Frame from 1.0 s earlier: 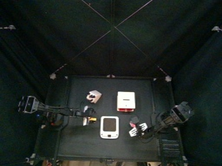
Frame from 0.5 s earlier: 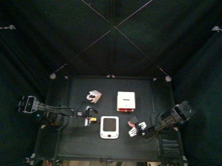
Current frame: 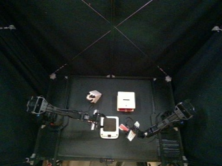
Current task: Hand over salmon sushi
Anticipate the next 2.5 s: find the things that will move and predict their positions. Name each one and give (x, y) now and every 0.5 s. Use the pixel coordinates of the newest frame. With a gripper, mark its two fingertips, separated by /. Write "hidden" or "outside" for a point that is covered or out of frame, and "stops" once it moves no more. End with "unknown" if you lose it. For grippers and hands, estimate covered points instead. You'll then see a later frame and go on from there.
salmon sushi: (124, 128) (122, 129) (121, 129) stops
robot's left gripper: (110, 120)/(108, 129) (117, 122)/(115, 131) (117, 125)/(115, 134) stops

